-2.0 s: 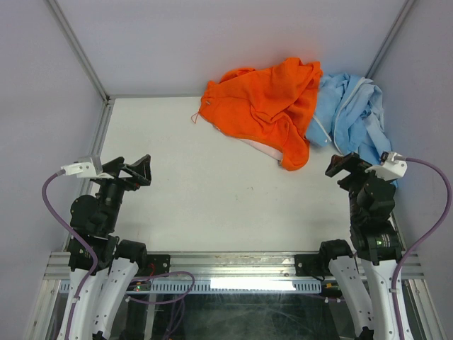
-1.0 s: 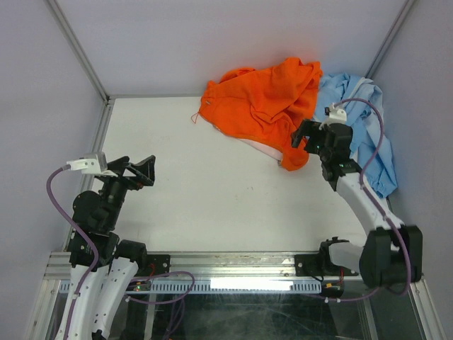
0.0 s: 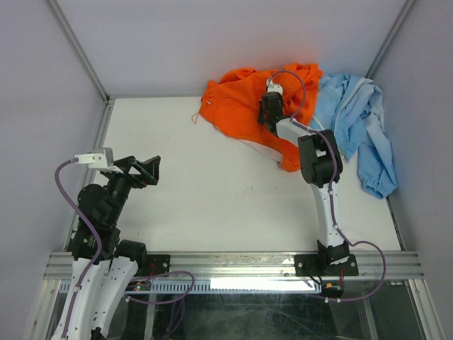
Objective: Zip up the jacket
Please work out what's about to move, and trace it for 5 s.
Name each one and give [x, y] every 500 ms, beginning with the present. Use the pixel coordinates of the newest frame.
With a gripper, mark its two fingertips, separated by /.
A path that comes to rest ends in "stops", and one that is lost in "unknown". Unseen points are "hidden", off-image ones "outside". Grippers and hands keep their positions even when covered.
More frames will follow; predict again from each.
orange jacket: [265, 110] [232, 150] [221, 164] [223, 161] [223, 143] [203, 129] [231, 143] [252, 155] [251, 156] [251, 156] [247, 153]
robot's left gripper: [133, 156]/[158, 155] [137, 157]/[161, 157] [146, 169]/[164, 158] [144, 178]/[161, 163] [145, 178]/[162, 164] [148, 177]/[164, 163] [148, 167]/[164, 154] [168, 178]/[185, 166] [178, 191]/[196, 181] [200, 158]/[220, 156] [216, 152]/[216, 152]
robot's right gripper: [261, 117]/[264, 117] [225, 155]/[225, 155] [196, 182]/[213, 167] [197, 195]/[211, 176] [210, 166]/[212, 165] [182, 116]/[182, 116] [272, 71]/[272, 71] [290, 139]/[308, 142] [260, 172]/[279, 167] [257, 183]/[277, 179] [260, 182]/[280, 179]

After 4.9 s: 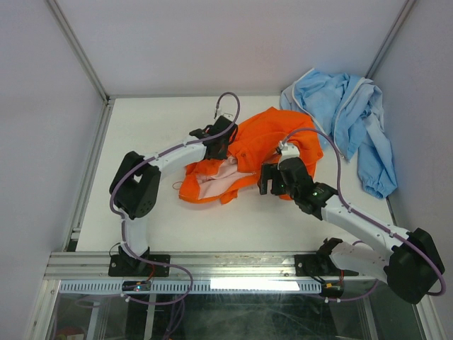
orange jacket: [253, 154] [211, 146] [182, 146] [185, 155] [185, 156] [187, 156] [200, 151] [195, 151] [194, 152] [198, 145] [198, 153]
robot's left gripper: [217, 155]/[218, 155] [196, 94]/[197, 94] [169, 52]/[169, 52] [161, 71]/[177, 71] [171, 145]/[193, 139] [172, 173]/[193, 162] [183, 146]/[203, 140] [174, 161]/[194, 152] [185, 185]/[198, 173] [187, 150]/[187, 150] [173, 144]/[174, 144]
robot's right gripper: [259, 182]/[279, 180] [264, 171]/[286, 169] [253, 167]/[274, 162] [238, 181]/[256, 174] [229, 182]/[248, 174] [242, 181]/[243, 180] [250, 195]/[250, 195] [249, 195]/[249, 195] [246, 193]/[246, 193] [251, 182]/[251, 182] [258, 174]/[258, 174]

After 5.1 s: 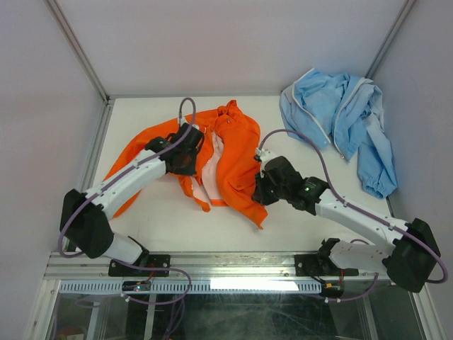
orange jacket: [198, 155] [197, 159] [194, 161] [194, 161] [194, 159] [196, 157] [195, 157] [195, 151] [193, 150] stops
robot's left gripper: [188, 172]/[189, 173] [205, 184]/[213, 185] [195, 148]/[213, 148] [206, 142]/[213, 142] [212, 89]/[213, 89] [208, 99]/[223, 98] [206, 167]/[219, 165] [212, 195]/[219, 194] [207, 202]/[217, 200] [206, 203]/[218, 200] [208, 200]/[221, 197]
robot's right gripper: [254, 197]/[254, 197] [249, 203]/[259, 198] [238, 191]/[251, 184] [236, 197]/[249, 190] [237, 195]/[252, 189] [237, 197]/[252, 191] [233, 201]/[246, 196] [252, 177]/[256, 177] [250, 182]/[264, 179] [269, 198]/[286, 193] [260, 199]/[260, 199]

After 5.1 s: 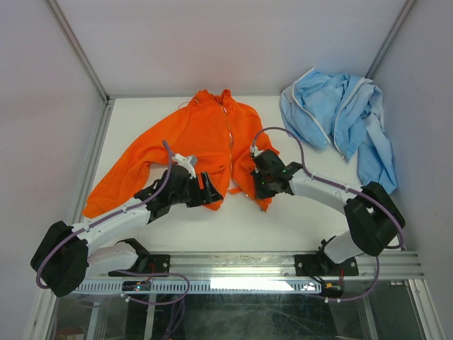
robot's left gripper: [208, 200]/[221, 197] [216, 195]/[225, 192] [224, 188]/[228, 186] [229, 188]/[230, 188] [229, 180]/[229, 180] [229, 182]/[229, 182] [230, 182]/[230, 182] [217, 180]/[228, 183] [224, 188]/[233, 194] [232, 193]/[232, 193] [232, 197]/[232, 197]
robot's right gripper: [256, 197]/[256, 197] [235, 191]/[235, 191] [230, 193]/[230, 193] [229, 193]/[229, 193] [234, 197]/[243, 193] [224, 200]/[235, 193] [230, 200]/[230, 199] [235, 192]/[235, 192] stops

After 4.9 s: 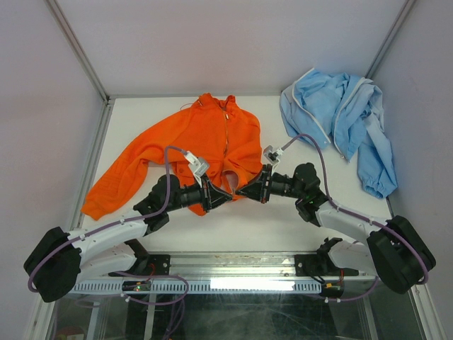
robot's left gripper: [232, 196]/[232, 196] [232, 200]/[233, 200] [209, 194]/[220, 195] [197, 204]/[208, 208] [195, 205]/[205, 210] [203, 210]/[203, 210] [214, 192]/[214, 192] [220, 180]/[220, 180] [216, 176]/[216, 176] stops
robot's right gripper: [236, 189]/[236, 189] [239, 187]/[239, 187] [243, 189]/[243, 189] [246, 193]/[246, 193] [246, 193]/[246, 193] [247, 195]/[247, 195] [246, 192]/[246, 192] [238, 189]/[238, 189] [226, 191]/[226, 191] [222, 191]/[222, 191] [220, 187]/[220, 187]

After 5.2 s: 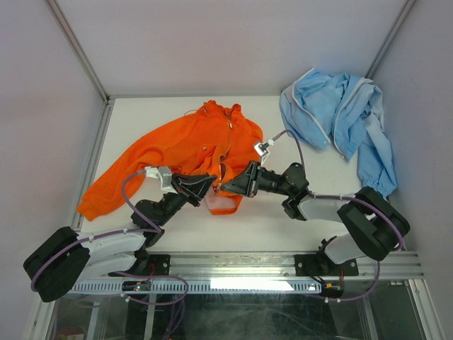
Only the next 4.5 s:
robot's left gripper: [215, 174]/[215, 174] [213, 173]/[213, 173] [213, 173]/[213, 173] [213, 174]/[213, 174] [214, 177]/[214, 177] [218, 179]/[218, 179] [217, 181]/[219, 181] [221, 185]/[221, 185] [222, 192]/[222, 192] [223, 196]/[223, 196]
robot's right gripper: [220, 186]/[220, 186] [219, 188]/[219, 188] [219, 188]/[219, 188] [219, 185]/[219, 185] [222, 181]/[222, 181] [224, 180]/[224, 180] [224, 181]/[224, 181] [224, 178]/[224, 178] [230, 172]/[236, 166] [229, 201]/[234, 188]

